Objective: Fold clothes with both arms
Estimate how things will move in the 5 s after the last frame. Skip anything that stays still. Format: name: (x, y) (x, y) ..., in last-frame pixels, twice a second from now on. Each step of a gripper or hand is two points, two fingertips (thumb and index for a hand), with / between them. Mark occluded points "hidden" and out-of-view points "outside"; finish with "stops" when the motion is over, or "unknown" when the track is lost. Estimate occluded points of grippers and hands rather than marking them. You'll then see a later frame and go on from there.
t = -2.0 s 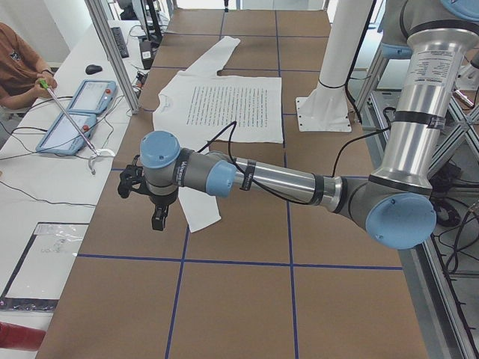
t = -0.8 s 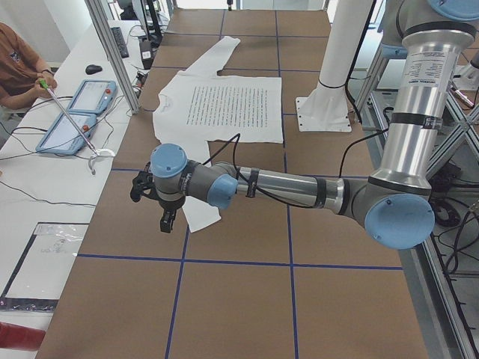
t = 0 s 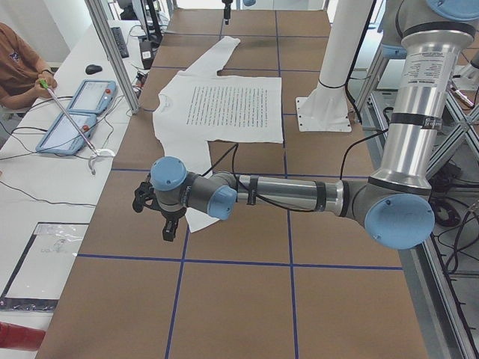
hand on the right: (46, 81)/(51, 87) (46, 81)/(51, 87) (44, 79)/(49, 86) (38, 74)/(43, 81) outside outside outside outside outside outside outside
robot's right gripper: (227, 24)/(229, 19) (227, 31)/(229, 26) (226, 37)/(228, 33) (227, 39)/(229, 35) (229, 38)/(229, 38) (226, 37)/(226, 37) (220, 39)/(220, 39) (209, 65)/(209, 64) (202, 88)/(202, 88) (209, 107)/(209, 107) (206, 112)/(207, 112)

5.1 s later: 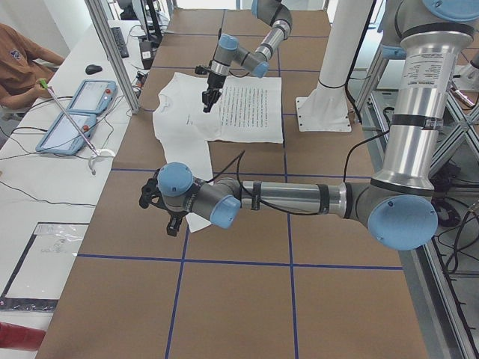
robot's left gripper: (176, 229)/(185, 205) (189, 219)/(196, 197) (198, 226)/(201, 206) (197, 231)/(201, 213) (198, 231)/(201, 216) (198, 228)/(199, 224) (194, 229)/(196, 221) (189, 233)/(192, 221) (189, 234)/(192, 222) stops
robot's right gripper: (206, 112)/(207, 112) (203, 112)/(211, 111) (201, 96)/(211, 96) (203, 88)/(213, 89) (204, 78)/(214, 79) (203, 73)/(213, 75) stops

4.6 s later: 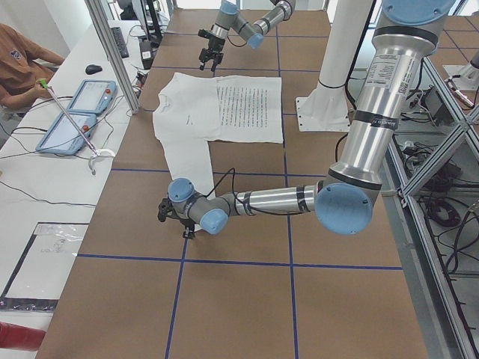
white long-sleeve printed shirt: (211, 123) (211, 123) (212, 121) (214, 116) (216, 112) (217, 110) stops
robot's left gripper: (192, 236)/(195, 224) (195, 229)/(196, 223) (198, 207)/(198, 206) (199, 149)/(199, 148) (212, 95)/(212, 95) (211, 77)/(211, 77) (206, 75)/(206, 74) (210, 72)/(210, 71) (209, 66)/(209, 65) (207, 68)/(206, 58) (212, 79)/(209, 63)
robot's right gripper: (202, 71)/(212, 72) (201, 70)/(212, 72) (202, 67)/(212, 68) (201, 44)/(211, 45) (207, 33)/(216, 33) (214, 31)/(221, 32) (214, 31)/(222, 31) (215, 31)/(222, 32) (215, 31)/(222, 32) (215, 32)/(222, 32) (221, 41)/(228, 41)

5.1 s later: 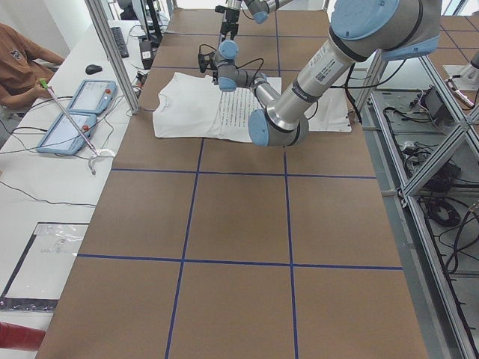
robot's left gripper: (212, 81)/(210, 64) (219, 99)/(217, 82) (227, 106)/(226, 89) (235, 112)/(233, 94) (236, 113)/(234, 95) (237, 114)/(234, 95) (237, 114)/(234, 96) (255, 127)/(251, 112) (272, 138)/(267, 125) (281, 143)/(277, 132) (282, 142)/(279, 135)
robot's right gripper: (223, 42)/(230, 42) (244, 58)/(250, 57) (261, 72)/(268, 70) (273, 79)/(280, 77) (275, 80)/(282, 77) (276, 80)/(282, 78) (280, 80)/(280, 80) stops

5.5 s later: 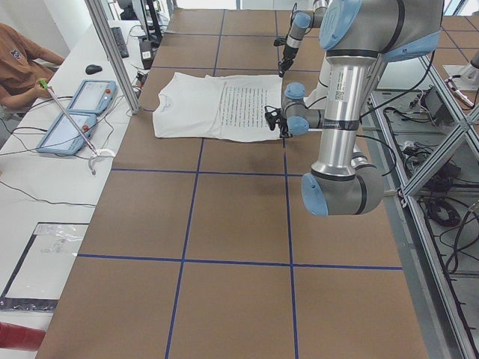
white long-sleeve printed shirt: (219, 108) (226, 109) (229, 109) (230, 109) (222, 110) (215, 110) (210, 111) (205, 112) (200, 113) (195, 112) (192, 112)
robot's left gripper: (281, 137)/(281, 137) (291, 132)/(291, 132) (298, 131)/(298, 130) (298, 124)/(298, 123) (265, 113)/(265, 113) (215, 118)/(215, 118) (187, 128)/(187, 128) (180, 134)/(179, 134) (177, 136)/(177, 136) (170, 130)/(170, 130) (167, 133)/(167, 133)
robot's right gripper: (280, 77)/(281, 77) (283, 75)/(283, 75) (292, 76)/(292, 76) (292, 72)/(293, 72) (269, 62)/(270, 62) (236, 64)/(236, 64) (212, 65)/(212, 65) (199, 75)/(199, 75) (192, 74)/(192, 74) (186, 68)/(186, 68) (184, 72)/(185, 71)

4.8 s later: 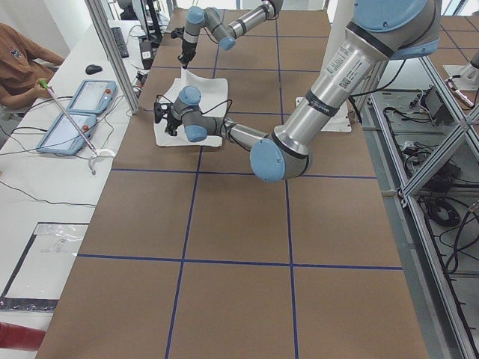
white long-sleeve printed shirt: (192, 112) (192, 113) (192, 113) (192, 114) (192, 114) (192, 114) (197, 111) (210, 103) (243, 94) (255, 93) (262, 93)
robot's left gripper: (167, 131)/(167, 130) (167, 137)/(167, 136) (167, 137)/(166, 134) (167, 136)/(166, 131) (167, 137)/(166, 132) (167, 137)/(166, 133) (167, 137)/(167, 132) (174, 127)/(174, 122) (211, 118)/(210, 110) (250, 122)/(246, 112) (257, 124)/(253, 115)
robot's right gripper: (185, 68)/(185, 68) (185, 74)/(185, 73) (183, 74)/(187, 71) (201, 73)/(208, 70) (216, 80)/(224, 77) (221, 84)/(225, 82) (223, 83)/(224, 83) (247, 74)/(247, 74) (286, 74)/(286, 73) (304, 75)/(304, 75) (310, 75)/(310, 74)

